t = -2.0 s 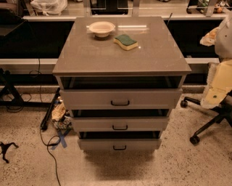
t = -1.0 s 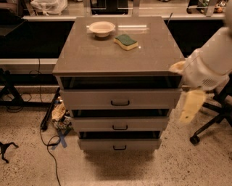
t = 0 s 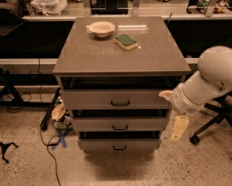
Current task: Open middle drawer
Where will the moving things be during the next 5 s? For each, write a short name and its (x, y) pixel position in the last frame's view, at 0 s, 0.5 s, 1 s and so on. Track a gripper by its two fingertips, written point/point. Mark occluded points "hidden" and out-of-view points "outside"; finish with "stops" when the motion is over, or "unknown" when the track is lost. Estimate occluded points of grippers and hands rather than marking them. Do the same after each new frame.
robot gripper: (159, 94)/(174, 140) (165, 109)/(179, 151) (163, 117)/(178, 157) (158, 121)/(171, 159) (154, 120)/(163, 156) (153, 120)/(161, 155) (149, 116)/(155, 150) (145, 112)/(149, 143) (142, 111)/(144, 137) (143, 115)/(143, 131) (144, 117)/(144, 128)

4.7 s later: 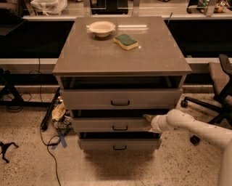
robot gripper: (144, 116)/(144, 129) (144, 118)/(144, 128) (145, 121)/(146, 131) (145, 121)/(146, 130) (145, 118)/(146, 133) (145, 115)/(147, 139) (145, 111)/(148, 145) (147, 112)/(147, 145) (148, 114)/(147, 147) (148, 116)/(146, 145) (148, 118)/(145, 139)

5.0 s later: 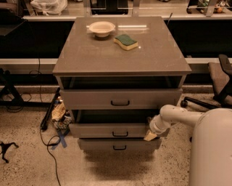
gray drawer with black handle: (120, 125) (120, 127) (120, 129) (120, 130) (120, 131) (120, 131) (120, 130) (120, 130) (120, 131) (120, 133) (120, 134)
robot gripper: (148, 118)/(145, 139) (148, 123)/(146, 139) (148, 127)/(146, 139) (148, 129)/(147, 142) (148, 132)/(147, 143) (148, 131)/(148, 146) (147, 126)/(150, 153) (147, 124)/(152, 158) (147, 130)/(153, 157) (148, 135)/(152, 155) (149, 141)/(151, 152)

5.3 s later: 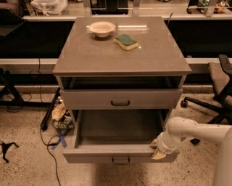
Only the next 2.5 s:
robot gripper: (150, 146)/(152, 158) (151, 147)/(153, 160) (152, 151)/(153, 163) (152, 151)/(153, 164) (152, 151)/(153, 165) (154, 143)/(162, 174)

